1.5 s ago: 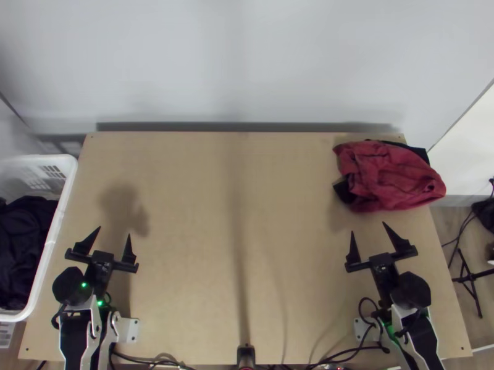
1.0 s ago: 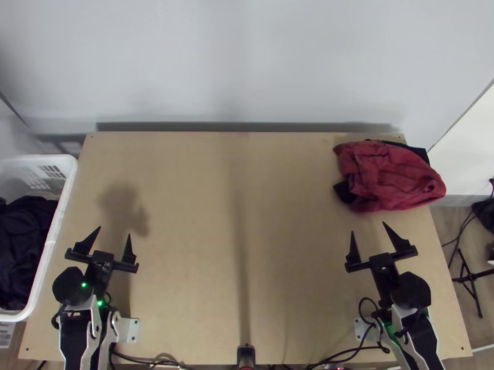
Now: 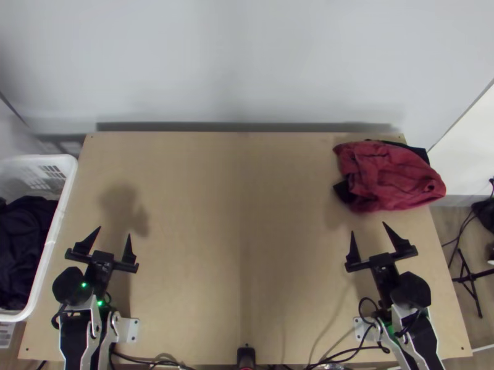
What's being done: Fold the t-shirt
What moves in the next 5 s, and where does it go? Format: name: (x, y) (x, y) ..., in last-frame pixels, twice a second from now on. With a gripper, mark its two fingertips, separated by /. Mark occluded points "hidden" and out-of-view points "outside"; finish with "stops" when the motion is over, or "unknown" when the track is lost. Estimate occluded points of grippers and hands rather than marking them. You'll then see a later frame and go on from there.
robot's left gripper: (106, 229)/(135, 238) (106, 229)/(134, 238) (106, 229)/(134, 238) (109, 229)/(138, 239) (118, 230)/(145, 242) (121, 230)/(147, 243) (127, 230)/(153, 244) (76, 219)/(110, 222) (7, 231)/(43, 225) outside/(12, 246) outside/(17, 253)
robot's right gripper: (350, 232)/(382, 221) (350, 232)/(382, 221) (350, 232)/(382, 221) (336, 238)/(366, 223) (331, 241)/(360, 225) (330, 242)/(359, 225) (329, 243)/(357, 226) (351, 220)/(385, 209) (404, 163)/(451, 158) (419, 135)/(472, 130) (427, 131)/(483, 125)

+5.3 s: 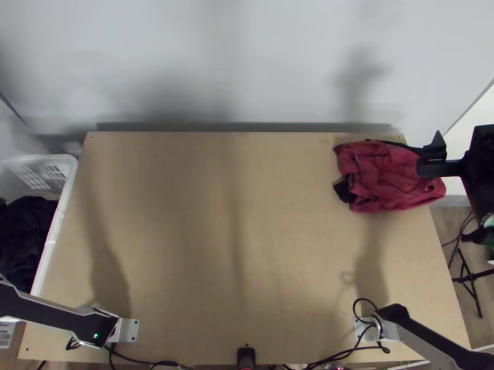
dark navy printed t-shirt: (19, 248) (19, 247) (17, 240) (62, 194) (164, 204) (225, 231) (224, 233) stops
robot's left gripper: (4, 257)/(17, 255) (1, 246)/(1, 246) outside (68, 155)/(68, 155) (191, 181)/(191, 181) (262, 215)/(269, 233) (228, 198)/(240, 226) (141, 210)/(153, 229) (139, 206)/(150, 226) (151, 215)/(152, 218) (132, 210)/(132, 210)
robot's right gripper: (432, 130)/(489, 124) (431, 129)/(488, 122) (426, 132)/(482, 124) (404, 158)/(454, 146) (401, 182)/(447, 171) (403, 195)/(448, 186) (390, 200)/(432, 189) (358, 192)/(395, 175) stops

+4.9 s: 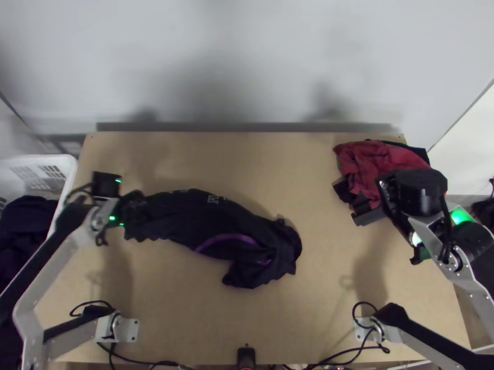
dark navy printed t-shirt: (221, 233) (218, 227) (216, 221) (223, 221) (245, 234) (250, 240) stops
robot's left gripper: (139, 214)/(139, 214) (103, 188)/(103, 188) (140, 142)/(140, 142) (265, 183)/(265, 183) (329, 235)/(329, 235) (332, 254)/(332, 254) (333, 245)/(337, 274) (307, 212)/(315, 242) (235, 205)/(246, 234) (189, 222)/(202, 249) (179, 228)/(193, 253)
robot's right gripper: (357, 192)/(394, 175) (353, 194)/(388, 177) (351, 202)/(385, 183) (371, 211)/(408, 197) (411, 214)/(454, 211) (438, 224)/(485, 229) (439, 227)/(486, 233) (417, 228)/(460, 229) (355, 251)/(385, 239) (313, 254)/(335, 236) (277, 252)/(295, 233)

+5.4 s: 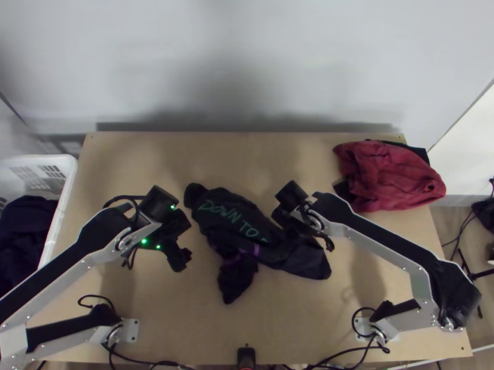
dark navy printed t-shirt: (251, 241) (251, 241) (250, 238) (247, 231) (249, 230) (249, 230) (250, 227) (251, 223) (249, 226) (246, 230) (243, 234)
robot's left gripper: (177, 231)/(190, 256) (174, 233)/(189, 258) (190, 238)/(202, 264) (218, 257)/(225, 286) (228, 261)/(234, 290) (229, 270)/(232, 284) (229, 271)/(229, 271) (193, 242)/(193, 242) (136, 215)/(136, 215) (144, 225)/(144, 225) (183, 234)/(183, 234)
robot's right gripper: (273, 252)/(287, 236) (282, 249)/(289, 241) (286, 235)/(286, 235) (290, 217)/(290, 217) (292, 214)/(292, 214) (293, 214)/(293, 213) (296, 213)/(296, 213) (310, 205)/(310, 205) (334, 197)/(335, 197) (328, 218)/(331, 217) (307, 241)/(328, 229)

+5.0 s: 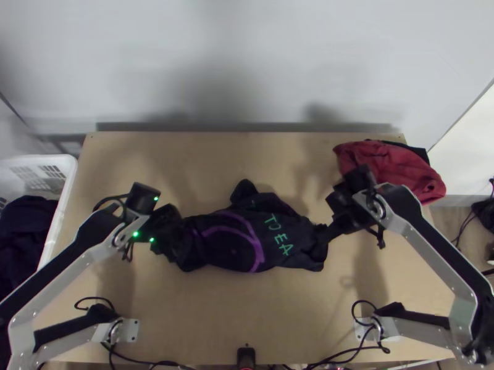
dark navy printed t-shirt: (243, 234) (237, 229) (230, 223) (224, 217) (230, 221) (235, 224) (234, 213) (222, 209) (216, 225) (223, 237) (224, 238)
robot's left gripper: (183, 234)/(183, 234) (157, 191)/(157, 191) (146, 177)/(146, 177) (146, 179)/(146, 179) (146, 185)/(146, 185) (154, 200)/(154, 200) (150, 197)/(150, 197) (122, 179)/(122, 179) (95, 195)/(95, 195) (135, 208)/(135, 208) (143, 203)/(143, 203)
robot's right gripper: (307, 241)/(328, 229) (301, 262)/(319, 242) (287, 258)/(303, 237) (284, 252)/(290, 242) (291, 250)/(291, 250) (306, 247)/(307, 246) (315, 201)/(316, 201) (331, 183)/(331, 183) (363, 201)/(363, 201) (352, 208)/(353, 208) (325, 201)/(325, 201)

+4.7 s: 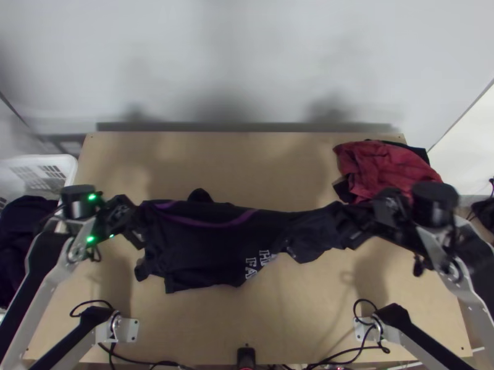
dark navy printed t-shirt: (228, 239) (222, 237) (218, 237) stops
robot's left gripper: (146, 211)/(146, 211) (137, 196)/(137, 196) (159, 213)/(159, 213) (148, 207)/(161, 224) (130, 190)/(147, 213) (144, 209)/(154, 236) (166, 219)/(173, 245) (174, 230)/(180, 254) (173, 229)/(178, 250) (173, 234)/(173, 234) (163, 224)/(165, 230)
robot's right gripper: (340, 207)/(341, 207) (319, 196)/(319, 196) (302, 214)/(303, 213) (308, 209)/(308, 208) (307, 211)/(307, 211) (308, 213)/(308, 213) (309, 213)/(310, 213) (309, 219)/(309, 219) (311, 220)/(311, 220) (312, 215)/(312, 215) (315, 216)/(316, 215)

